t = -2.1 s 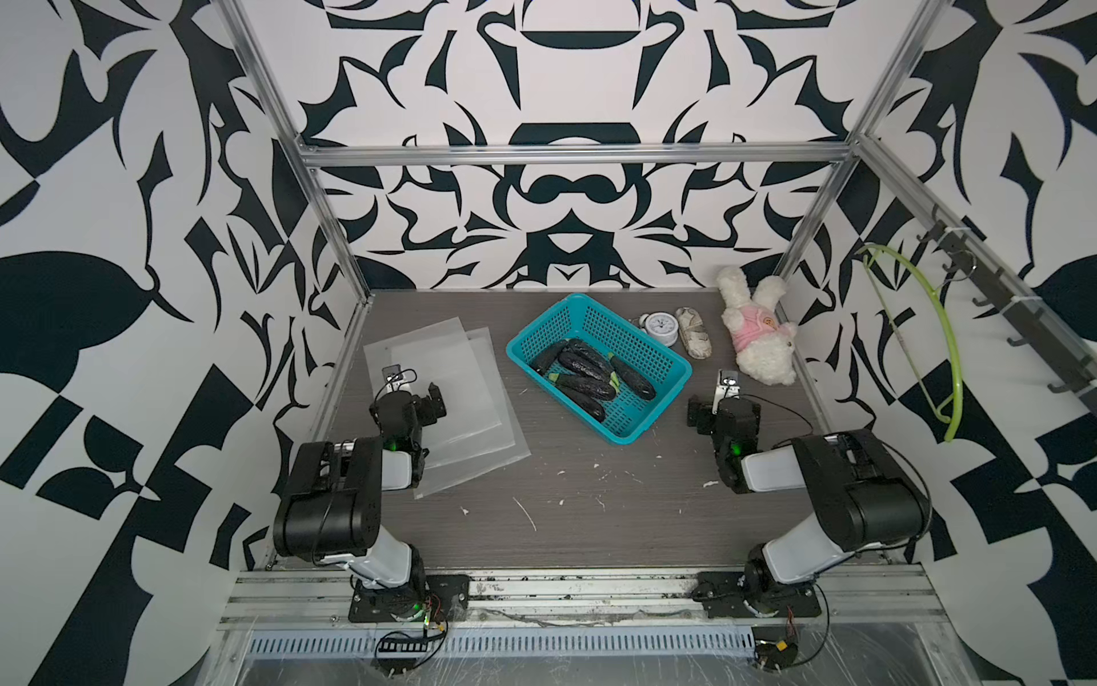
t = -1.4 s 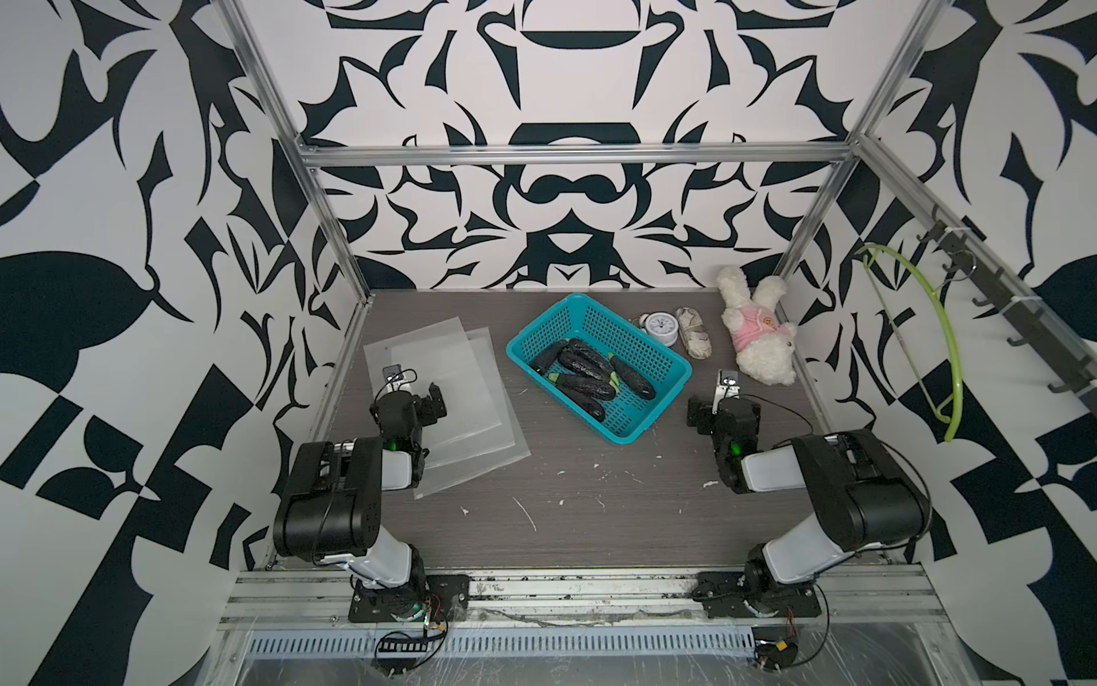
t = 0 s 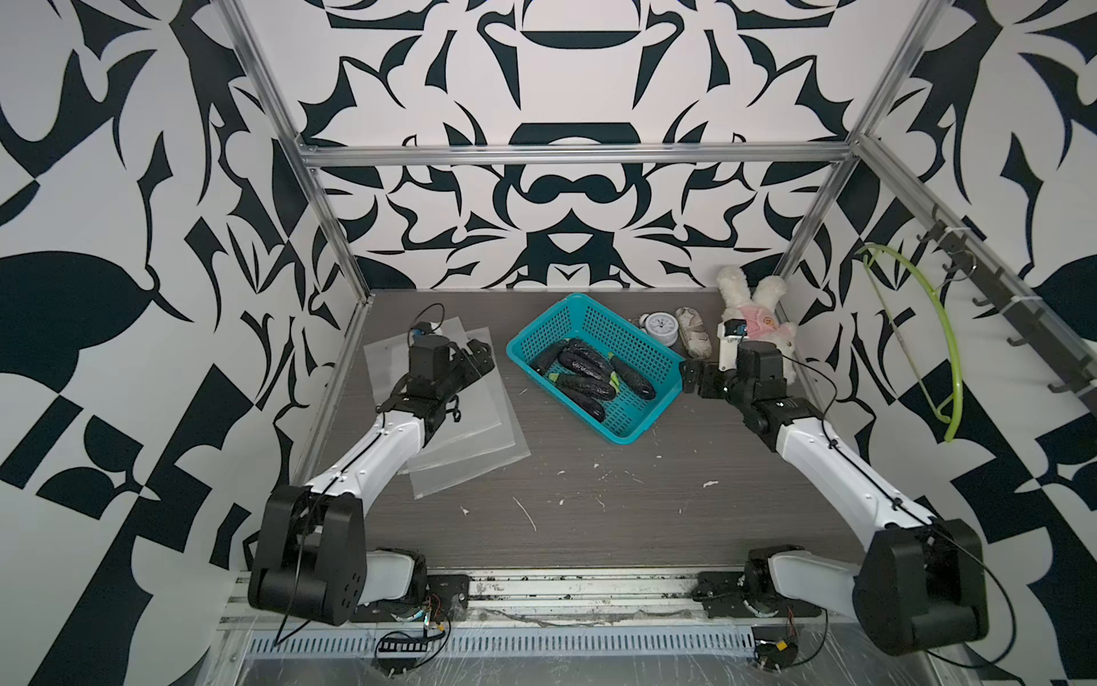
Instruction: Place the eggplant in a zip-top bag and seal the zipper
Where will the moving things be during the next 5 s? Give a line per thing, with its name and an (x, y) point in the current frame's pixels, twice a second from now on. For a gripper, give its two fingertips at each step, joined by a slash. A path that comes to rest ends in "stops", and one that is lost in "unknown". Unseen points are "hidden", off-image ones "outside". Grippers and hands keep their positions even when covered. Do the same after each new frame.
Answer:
teal plastic basket: (598, 367) (598, 367) (605, 368) (620, 399) (619, 401) (620, 400) (624, 393) (629, 388) (620, 388) (610, 388) (609, 388)
dark eggplant 1: (583, 365) (583, 365) (590, 366) (609, 398) (615, 401) (619, 401) (617, 395) (620, 390) (613, 389) (605, 388) (603, 388)
dark eggplant 2: (593, 358) (593, 358) (600, 360) (627, 396) (635, 401) (639, 400) (635, 393) (637, 388) (630, 388) (622, 388) (620, 388)
dark eggplant 3: (633, 377) (633, 377) (639, 380) (647, 427) (650, 435) (653, 434) (653, 423) (658, 415) (651, 414) stops
dark eggplant 4: (586, 386) (586, 386) (592, 386) (595, 408) (596, 411) (600, 408) (598, 405) (603, 400) (597, 400) stops
dark eggplant 6: (550, 355) (550, 355) hidden (590, 367) (594, 365) (598, 365) (592, 360) (593, 357) (586, 357) stops
left gripper: (478, 341)/(492, 364) (554, 355)/(554, 377) (565, 370)/(560, 385) (564, 382)/(556, 387) (564, 381)/(554, 386) (566, 379)/(555, 384) (564, 377)/(555, 383) (567, 376)/(559, 382) (537, 384)/(524, 391) (504, 393)/(486, 400) (466, 414)/(451, 421)
right gripper: (682, 364)/(682, 388) (687, 360)/(686, 388) (691, 369)/(689, 396) (694, 369)/(692, 398) (693, 370)/(691, 398) (684, 367)/(683, 395) (674, 377)/(674, 396) (674, 376)/(675, 391) (665, 376)/(666, 395) (655, 377)/(657, 399) (652, 381)/(653, 405)

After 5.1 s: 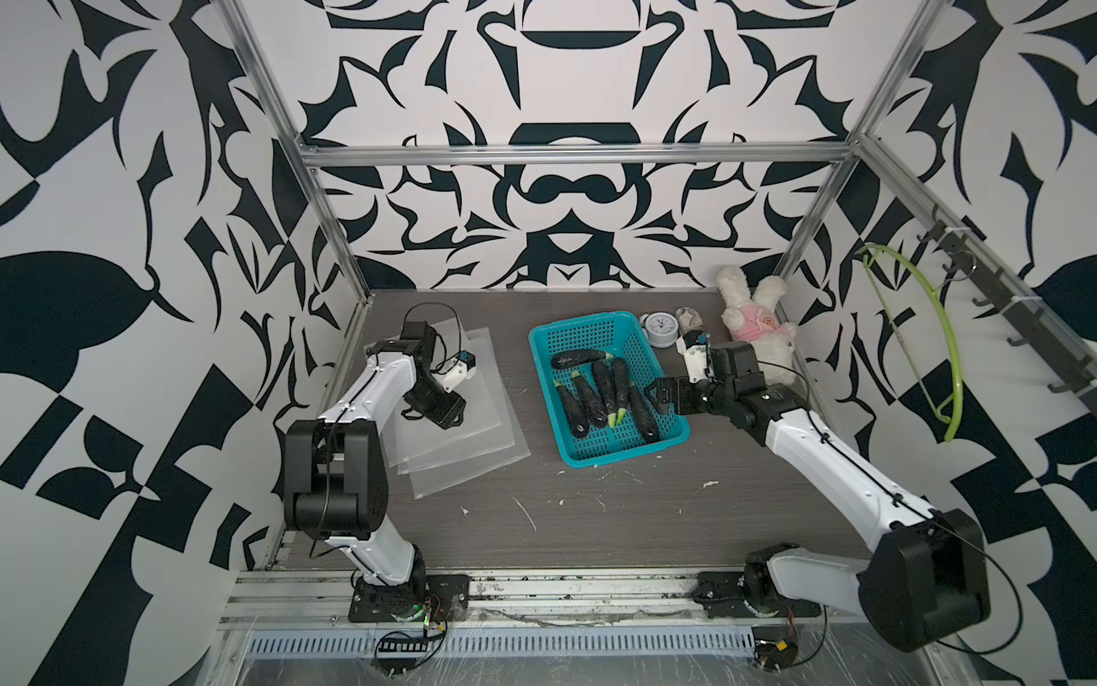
translucent zip-top bag: (430, 386) (430, 384) (427, 379) (422, 374) (416, 362) (445, 369) (470, 396) (475, 401) stops
left gripper: (458, 418)/(444, 425) (451, 437)/(435, 446) (446, 431)/(437, 438) (445, 418)/(437, 424) (451, 371)/(445, 375) (491, 356)/(488, 363) (519, 377)/(518, 384) stops
right gripper: (651, 382)/(653, 406) (650, 384)/(651, 408) (650, 384)/(651, 408) (644, 384)/(647, 408) (624, 380)/(627, 404) (585, 369)/(589, 396) (533, 370)/(545, 393) (524, 367)/(530, 384) (530, 376)/(533, 384) stops

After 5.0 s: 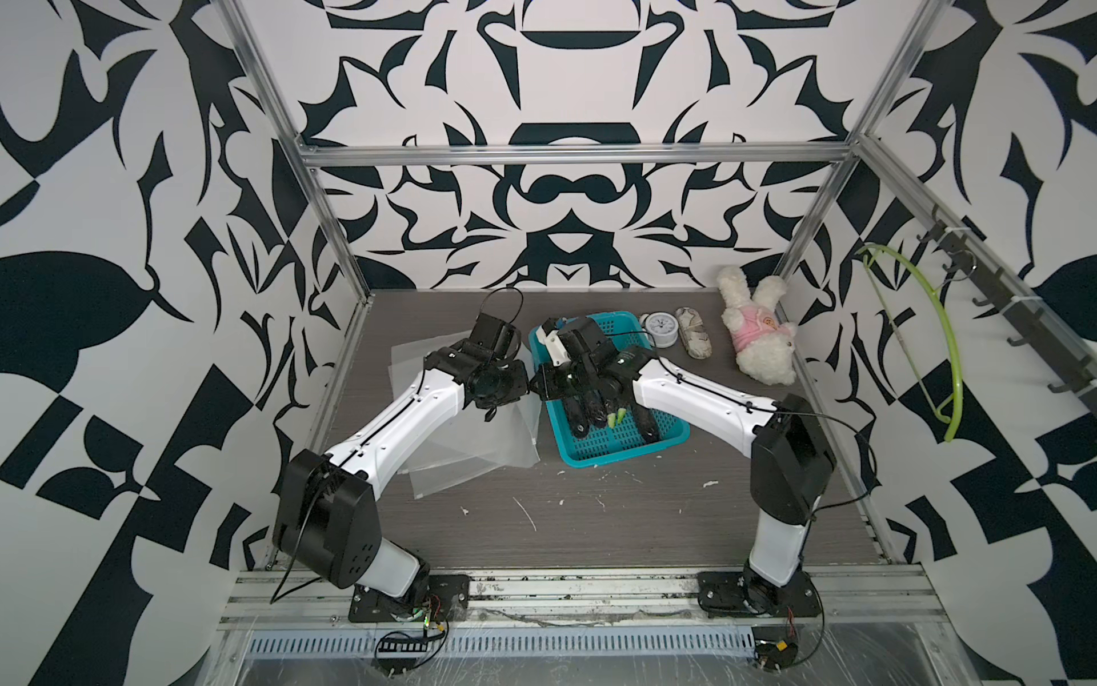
dark eggplant 1: (603, 388) (603, 388) (603, 388) (603, 388) (603, 388) (603, 388) (604, 388) (607, 385) (607, 368) (597, 344) (578, 334)
right gripper: (528, 381)/(531, 389) (530, 384)/(533, 393) (531, 385)/(535, 395) (548, 386)/(561, 401) (586, 373)/(605, 380) (591, 378)/(611, 378) (594, 379)/(612, 377) (598, 374)/(614, 373) (601, 355)/(614, 357) (595, 331)/(604, 339) (578, 322)/(584, 334)

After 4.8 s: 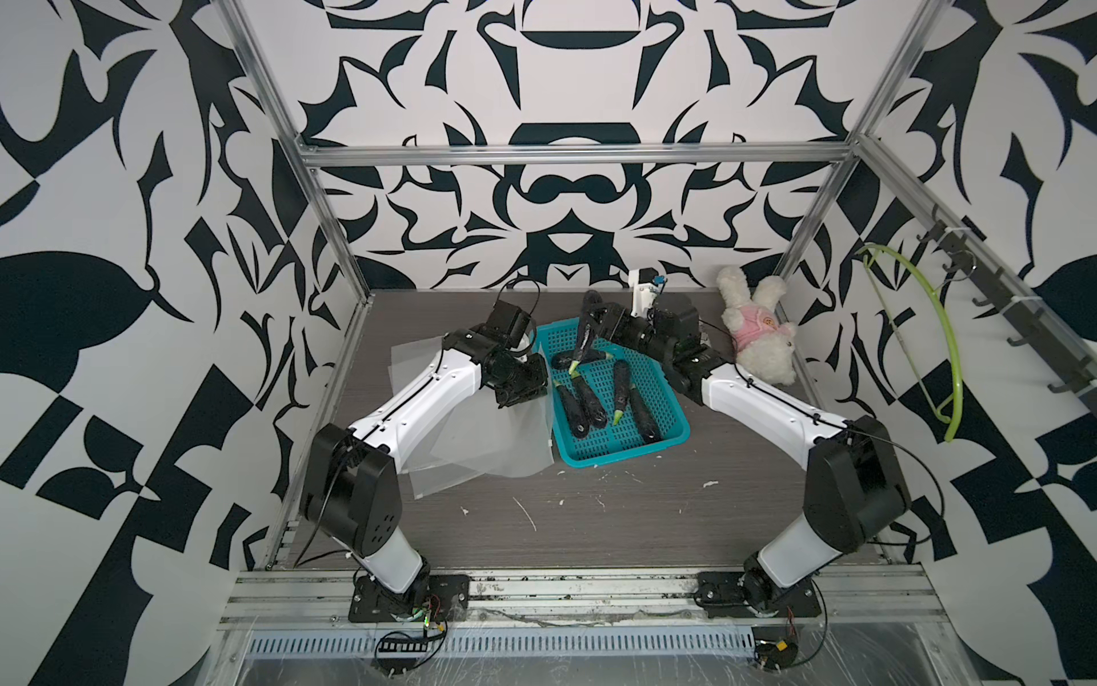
dark eggplant 1: (586, 329) (562, 342) (558, 347) (559, 350) (562, 358) (548, 381) (543, 388) (538, 396) (534, 405) stops
left gripper: (542, 382)/(538, 389) (546, 381)/(542, 388) (547, 381)/(543, 388) (547, 382)/(543, 389) (545, 382)/(542, 389) (538, 377)/(535, 384) (533, 368)/(529, 375) stops
right gripper: (586, 317)/(593, 329) (560, 330)/(566, 344) (556, 335)/(561, 349) (557, 337)/(562, 351) (559, 346)/(564, 360) (545, 369)/(550, 382) (538, 369)/(544, 385) (535, 366)/(544, 385) (539, 359)/(552, 381) (544, 360)/(557, 381) (547, 365)/(560, 384)

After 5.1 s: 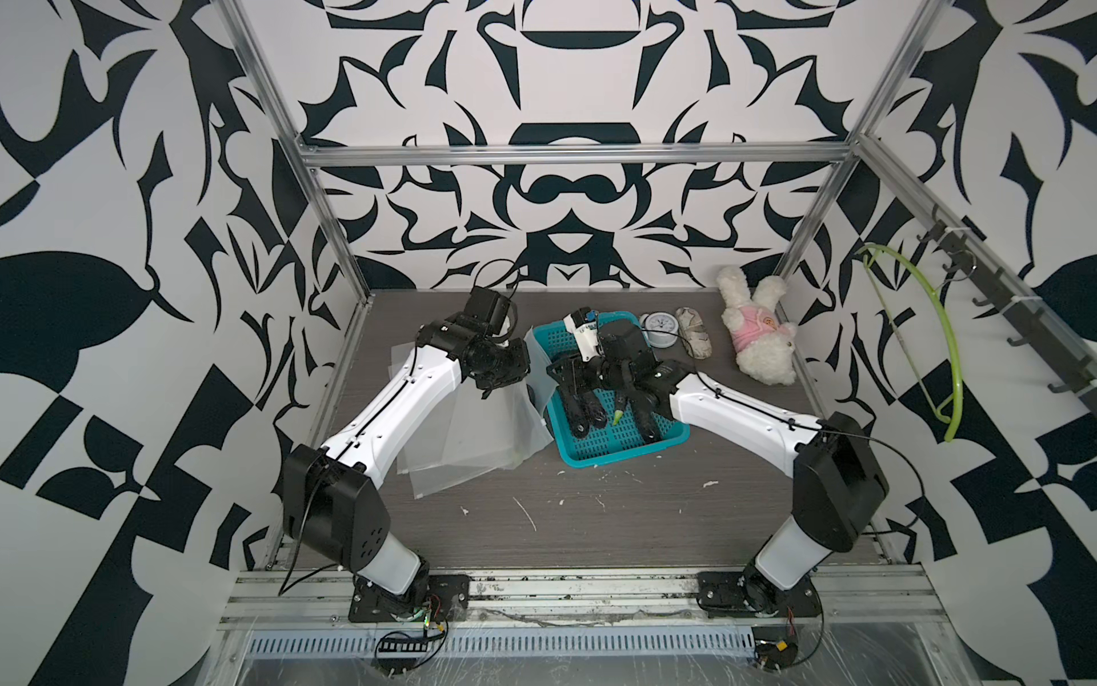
dark eggplant 2: (620, 388) (620, 388) (620, 388) (619, 388) (617, 386) (616, 370) (612, 332) (564, 332) (549, 353) (544, 374) (540, 392)
right gripper: (547, 365)/(560, 384) (580, 370)/(598, 380) (604, 375)/(625, 377) (609, 377)/(629, 377) (609, 376)/(626, 376) (609, 360)/(623, 364) (610, 325)/(616, 338) (561, 326)/(566, 339) (544, 346)/(551, 359) (537, 367)/(545, 381) (530, 361)/(541, 385)

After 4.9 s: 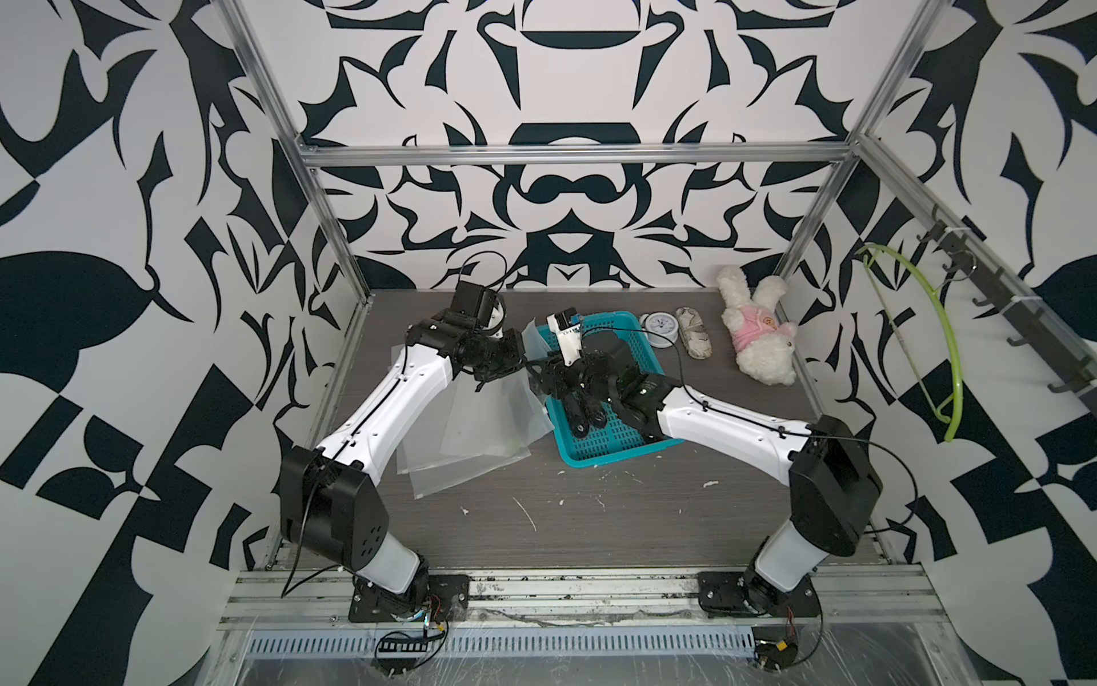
translucent zip-top bag: (495, 393) (498, 393) (500, 393) (506, 390) (515, 388) stops
left gripper: (524, 355)/(523, 362) (527, 356)/(526, 363) (529, 357)/(528, 364) (536, 357)/(535, 365) (541, 375)/(532, 395) (562, 400)/(551, 424) (583, 418)/(571, 442) (579, 418)/(569, 443) (568, 419)/(558, 445) (563, 423)/(551, 450) (554, 417)/(542, 446)
right gripper: (526, 364)/(538, 388) (543, 352)/(554, 375) (548, 354)/(557, 374) (557, 350)/(558, 362) (562, 349)/(562, 358) (568, 347)/(568, 356) (575, 353)/(575, 362) (577, 355)/(577, 364) (580, 358)/(580, 367) (581, 355)/(581, 363) (578, 345)/(579, 352)

